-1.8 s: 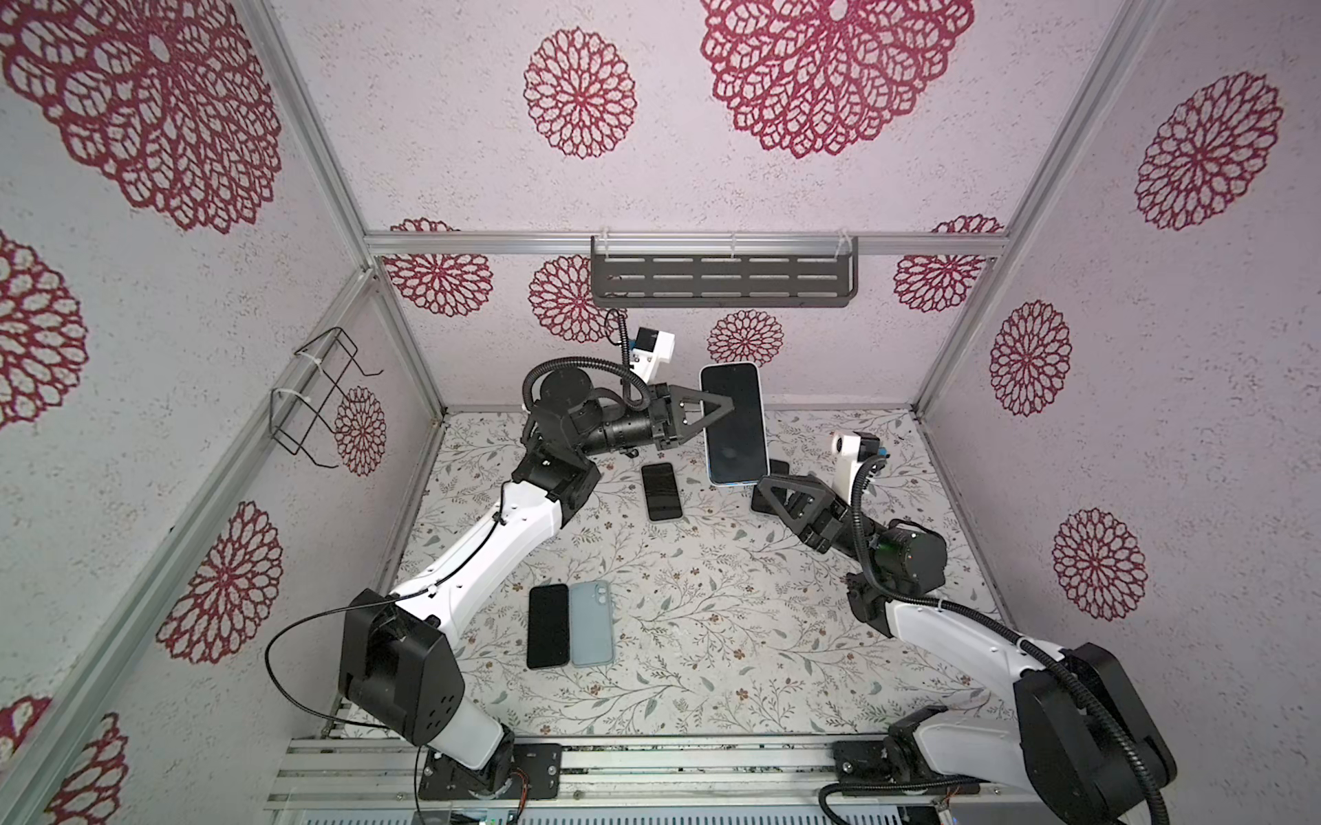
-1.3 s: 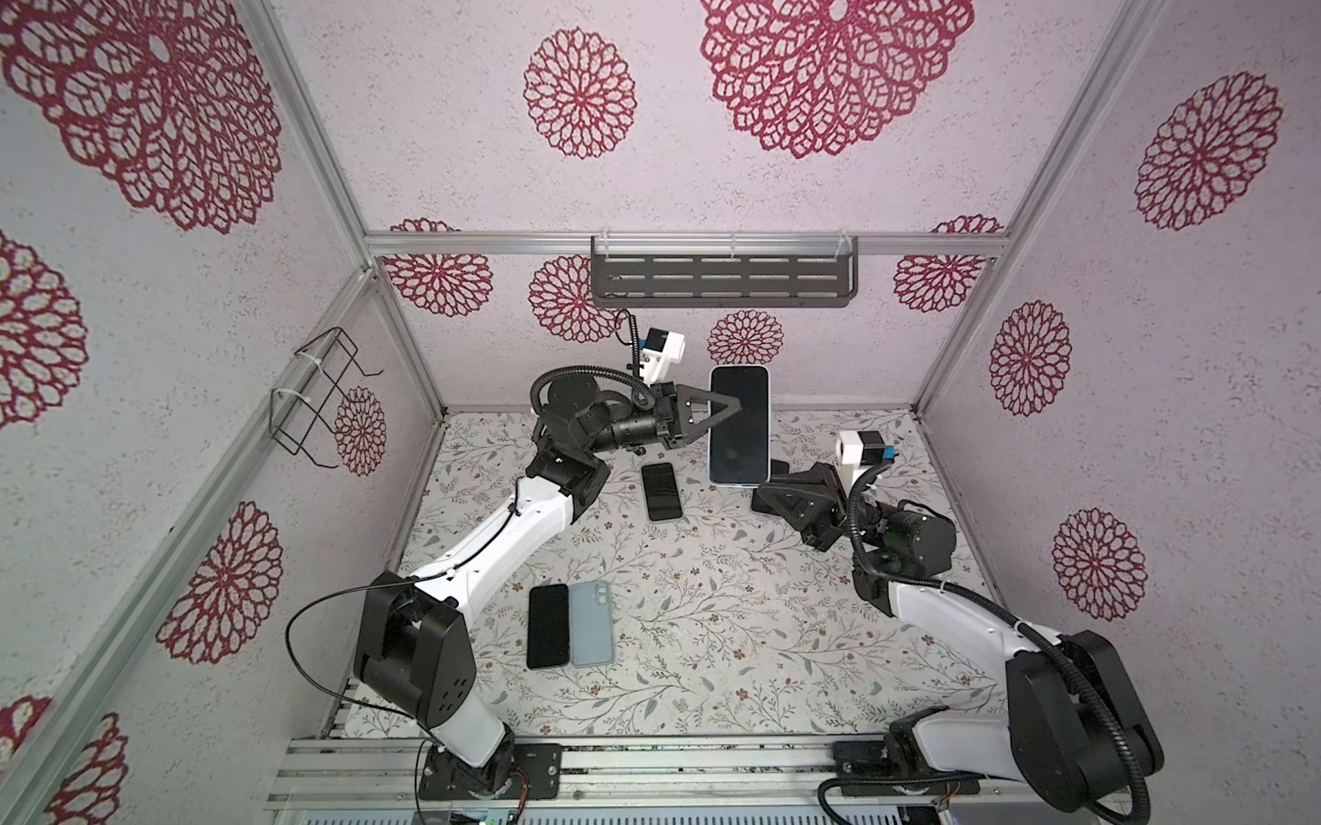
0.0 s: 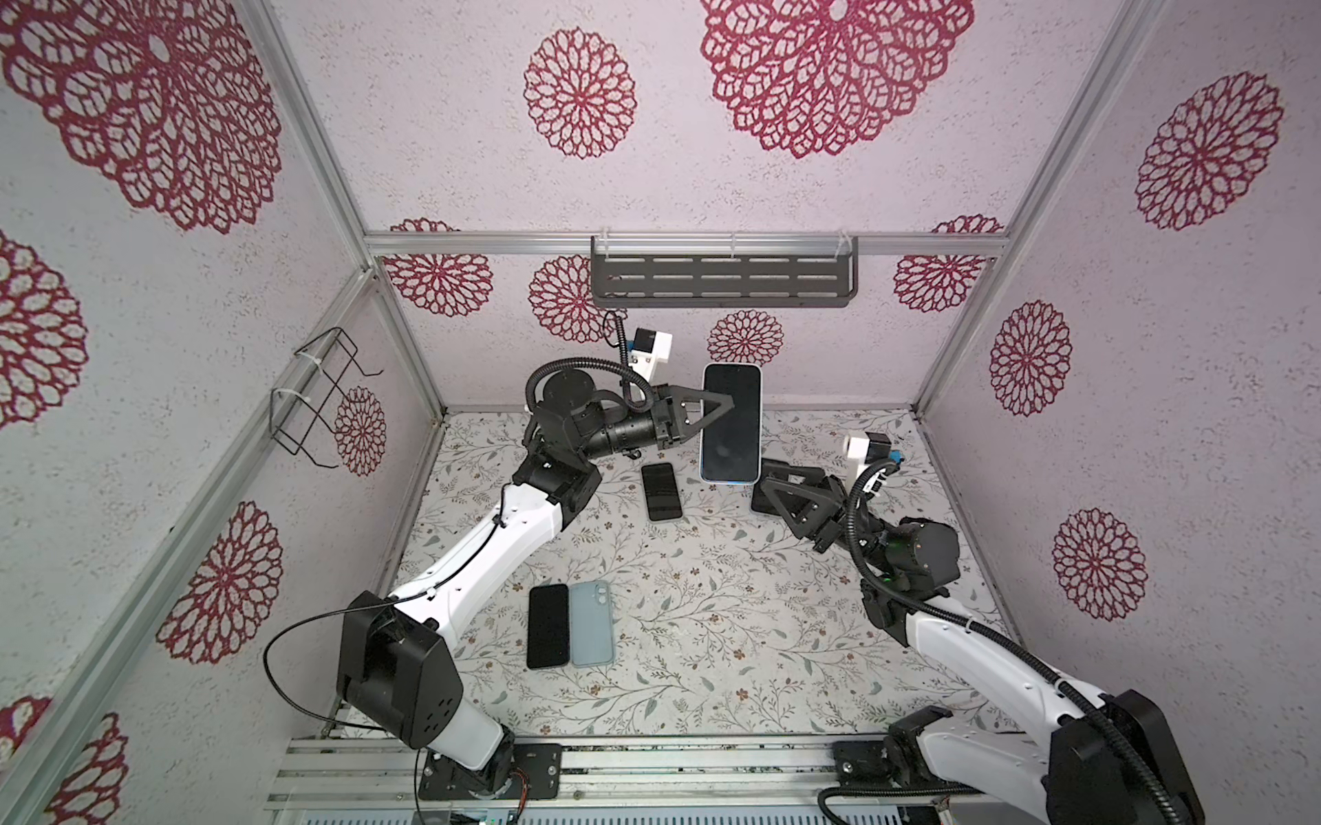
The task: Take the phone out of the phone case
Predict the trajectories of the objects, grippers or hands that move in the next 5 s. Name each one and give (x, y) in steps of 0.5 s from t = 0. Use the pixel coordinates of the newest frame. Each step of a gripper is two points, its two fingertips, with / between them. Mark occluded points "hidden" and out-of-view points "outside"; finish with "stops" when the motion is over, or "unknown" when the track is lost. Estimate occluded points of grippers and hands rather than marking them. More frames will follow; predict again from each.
robot's right gripper: (765, 483)/(763, 467) (751, 485)/(748, 475) (748, 478)/(747, 475) (744, 491)/(742, 484) (757, 503)/(758, 483) (756, 505)/(761, 477) (742, 485)/(745, 470) (745, 482)/(745, 467) (742, 484)/(740, 469) (737, 478)/(735, 465) (743, 472)/(740, 462)

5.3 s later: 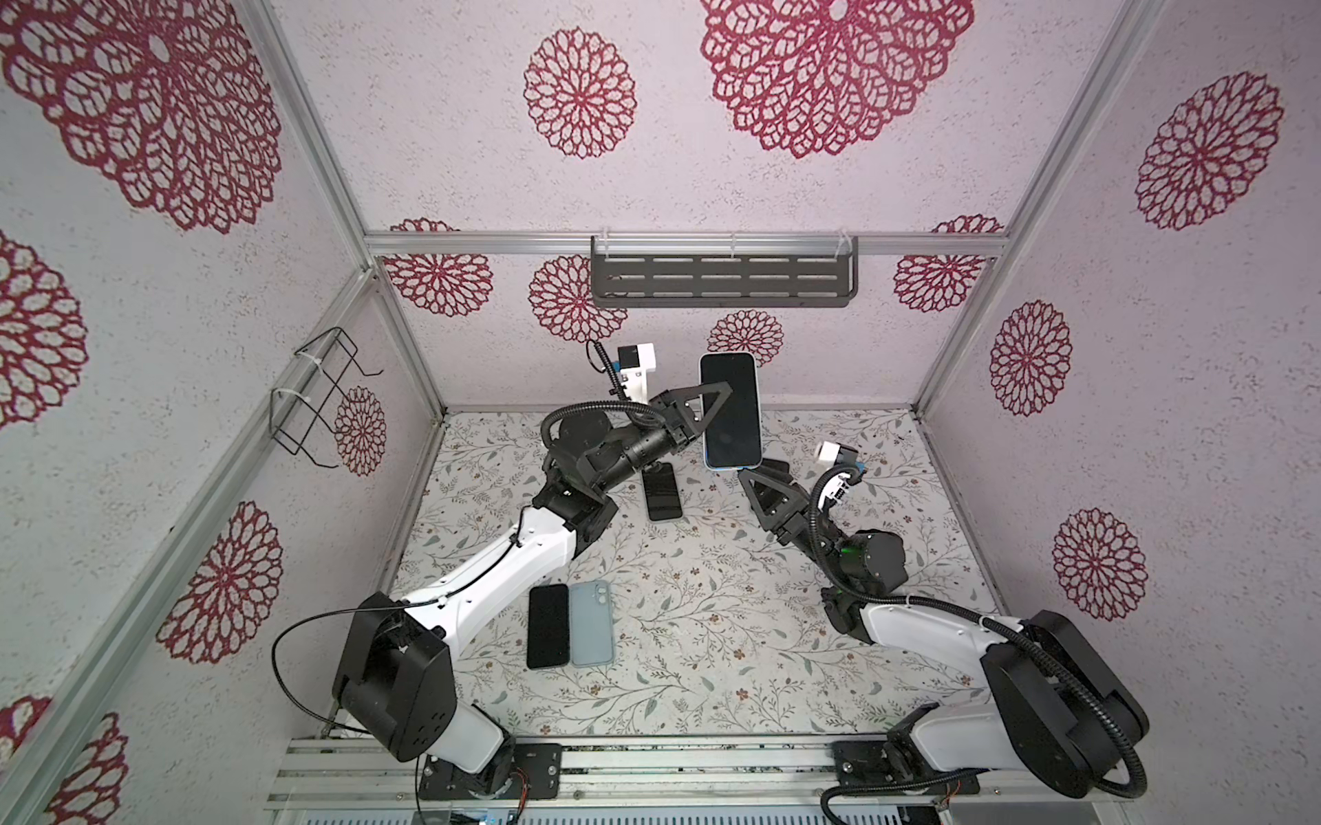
black smartphone: (731, 408) (731, 409) (735, 427) (729, 458) (720, 508) (715, 562) (713, 590) (712, 606) hidden hidden (644, 604)
light blue phone case: (731, 410) (731, 411) (735, 429) (729, 460) (720, 510) (715, 565) (713, 593) (712, 606) hidden hidden (718, 592)
robot's left gripper: (728, 391)/(730, 389) (728, 390)/(729, 388) (736, 404)/(737, 402) (729, 423)/(730, 421) (709, 481)/(718, 469) (680, 521)/(717, 511) (685, 597)/(732, 607) (692, 603)/(730, 613) (706, 605)/(713, 608) (683, 613)/(688, 615) (636, 634)/(641, 636)
robot's right gripper: (743, 471)/(740, 461) (743, 468)/(740, 460) (751, 455)/(748, 450) (744, 464)/(743, 464) (733, 528)/(733, 528) (728, 579)/(730, 580) (724, 599)/(726, 600) (723, 599)/(726, 600) (721, 601)/(724, 601) (727, 605)/(730, 606) (737, 608)/(739, 609)

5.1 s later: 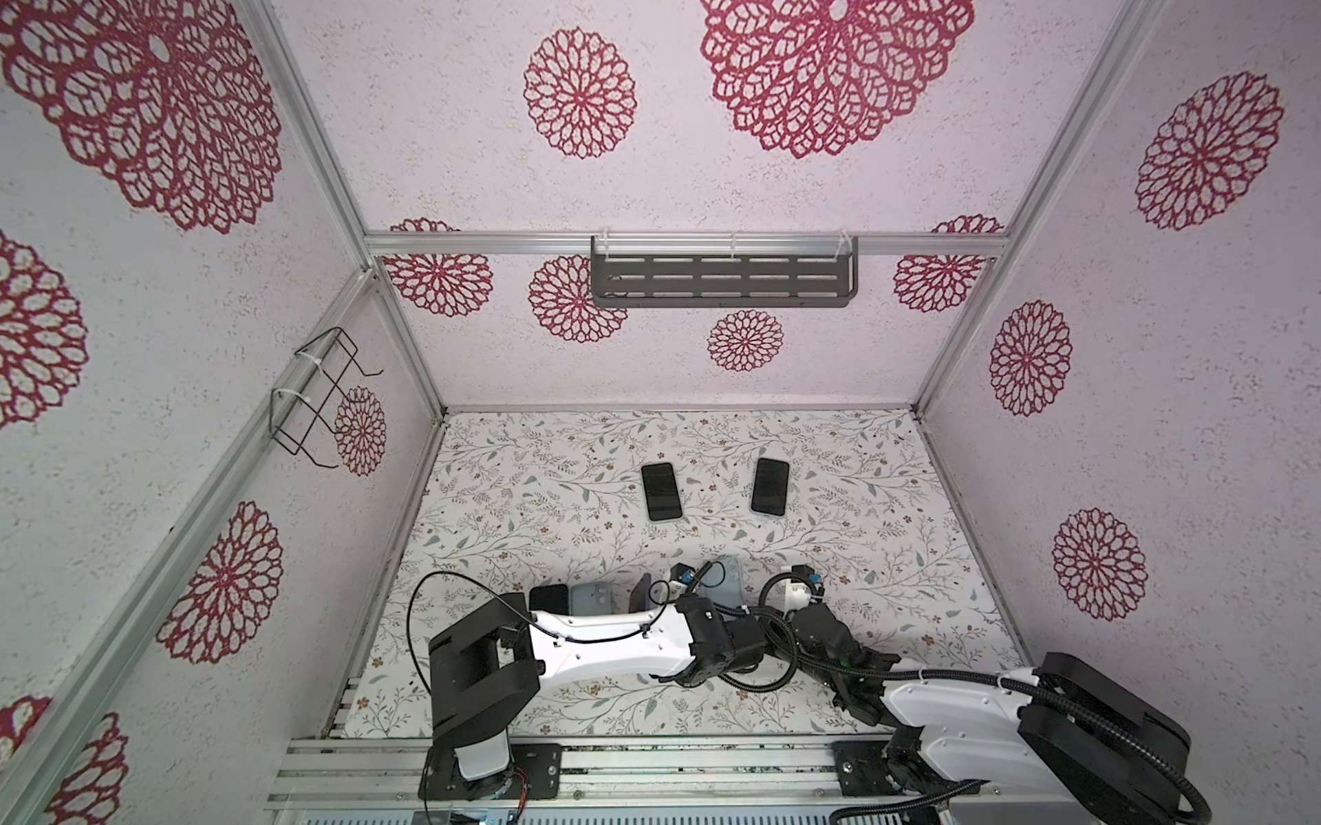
black smartphone: (644, 604) (640, 606) (644, 611) (644, 620) (638, 626) (608, 622) (586, 627) stops
light blue phone case: (718, 592) (710, 604) (706, 604) (697, 611) (682, 616) (647, 616) (627, 621) stops
black smartphone: (547, 625) (547, 625) (547, 625) (547, 625) (547, 625) hidden (499, 629) stops
light blue phone case: (590, 623) (590, 623) (590, 623) hidden hidden (566, 626) (543, 629) stops
robot's left gripper: (637, 634)/(642, 636) (637, 636)/(643, 638) (642, 644)/(654, 649) (624, 638)/(660, 649) (556, 605)/(615, 594) (534, 582)/(594, 566) (545, 567)/(605, 555) (570, 551)/(625, 535) (613, 525)/(661, 514) (624, 534)/(671, 525) (630, 537)/(677, 529)
robot's right gripper: (736, 611)/(738, 612) (728, 620)/(731, 621) (724, 619)/(726, 620) (715, 620)/(718, 621) (697, 630)/(700, 631) (659, 627)/(662, 628) (634, 631)/(643, 635) (650, 629)/(696, 632) (746, 518)/(798, 523) (748, 486)/(795, 486) (747, 488)/(790, 489)

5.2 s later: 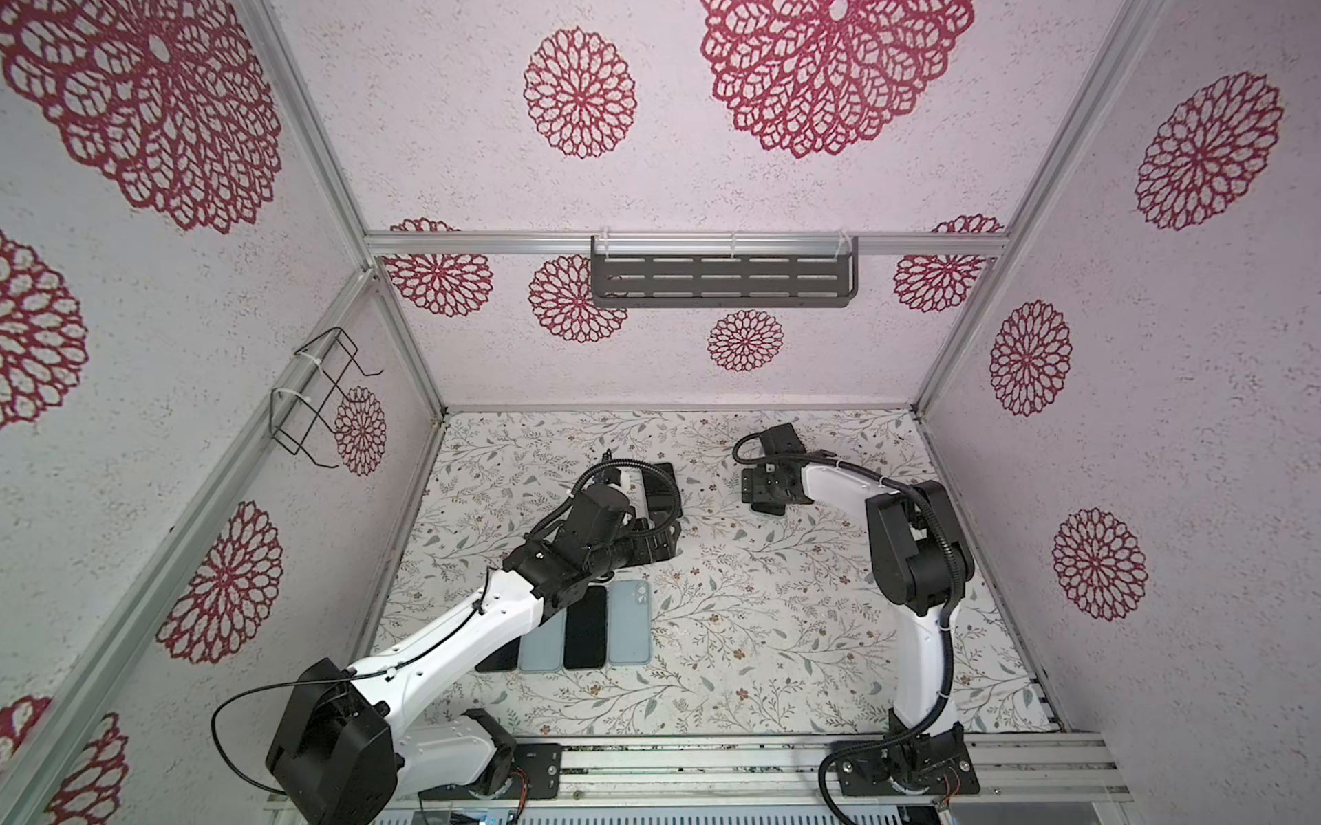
black smartphone in a pale case: (770, 485) (773, 499) (776, 513) (774, 526) (758, 536) (748, 543) (741, 533) (727, 486) (739, 483) stops
robot's left gripper: (632, 537)/(679, 529) (637, 532)/(684, 522) (673, 513)/(713, 494) (703, 520)/(735, 493) (723, 530)/(746, 506) (738, 525)/(744, 520) (728, 509)/(731, 505) (701, 461)/(703, 458) (709, 457)/(710, 453) stops
robot's right gripper: (749, 488)/(793, 489) (752, 491)/(789, 492) (761, 509)/(796, 510) (760, 534)/(793, 535) (742, 547)/(771, 545) (738, 557)/(767, 553) (745, 549)/(771, 548) (769, 531)/(772, 534) (757, 527)/(755, 532) stops

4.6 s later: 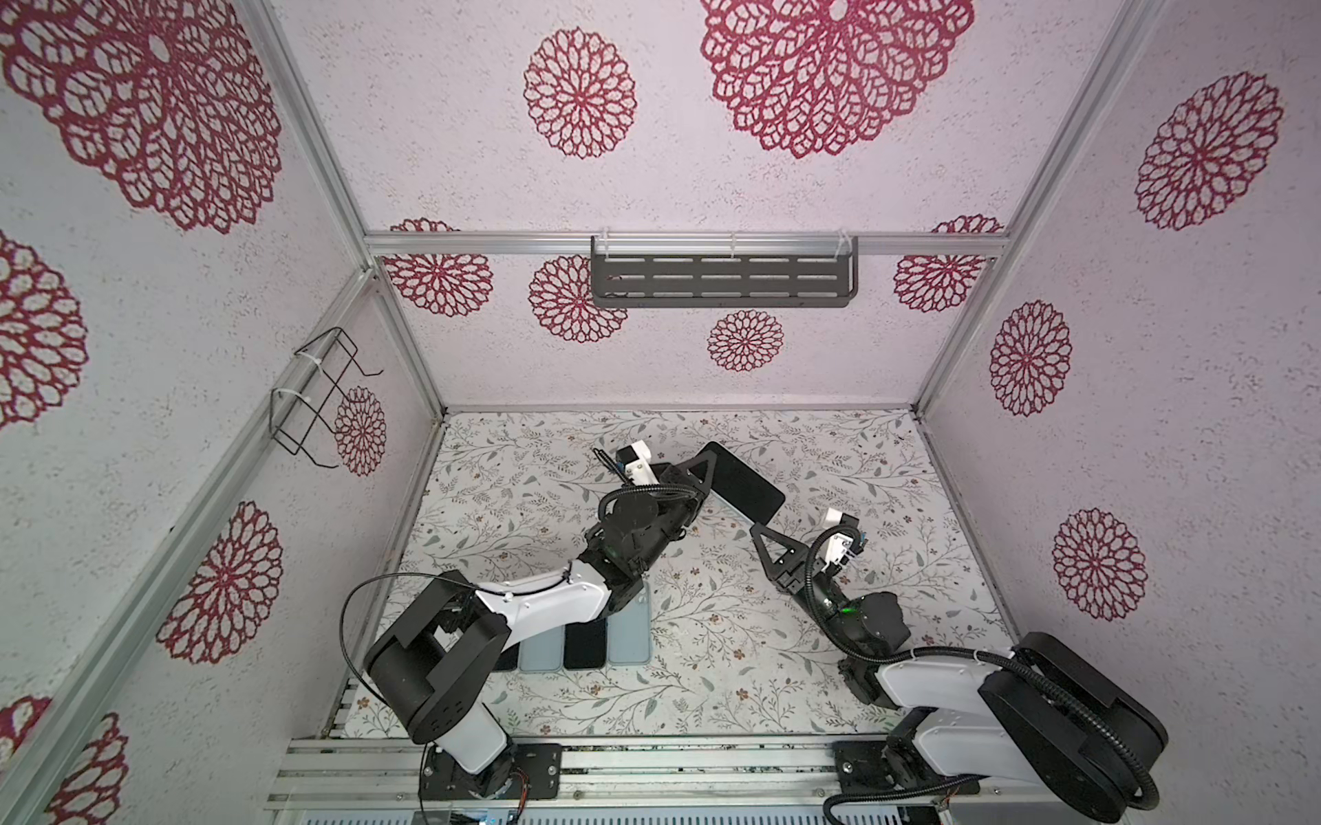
black smartphone in a pale case: (741, 483) (741, 481) (743, 478) (751, 489) (747, 489) (732, 498) (726, 502) stops
robot's right gripper: (754, 526)/(753, 528) (757, 521)/(755, 523) (757, 520)/(756, 521) (758, 534)/(761, 531) (781, 568)/(810, 546) (767, 554)/(779, 542) (771, 540)/(766, 533) (764, 536)/(758, 533) (755, 540)/(750, 538) (752, 539)/(750, 539) (750, 552)/(749, 550)

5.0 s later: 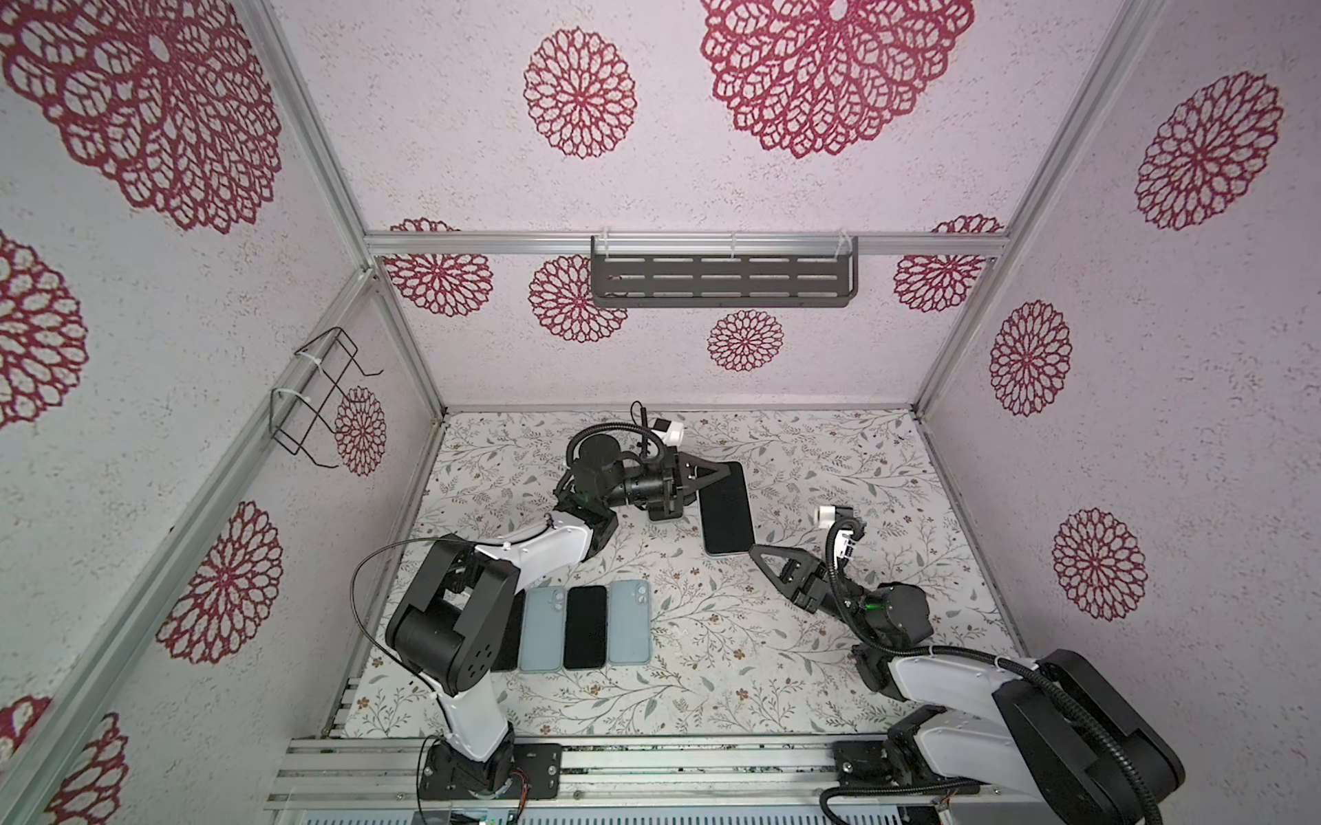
black smartphone in a pale case: (724, 507) (728, 506) (732, 506) (731, 504) (727, 500) (722, 493) (719, 488) (718, 485) (722, 485) (728, 483) (735, 481)
robot's left gripper: (726, 474)/(726, 470) (736, 481)/(736, 476) (734, 477)/(734, 472) (733, 474)/(733, 470) (731, 472)/(731, 467) (726, 458)/(725, 454) (724, 457)/(722, 452) (738, 463)/(737, 458) (740, 462)/(738, 457) (747, 460)/(746, 455) (752, 460)/(752, 454)
robot's right gripper: (750, 552)/(749, 550) (750, 562)/(750, 560) (766, 568)/(760, 548) (762, 538)/(753, 535) (750, 541)/(746, 540) (745, 533)/(741, 532) (734, 525)/(730, 522) (728, 527)/(725, 525) (735, 525)/(733, 522) (743, 527)/(741, 525) (745, 528)/(743, 525)

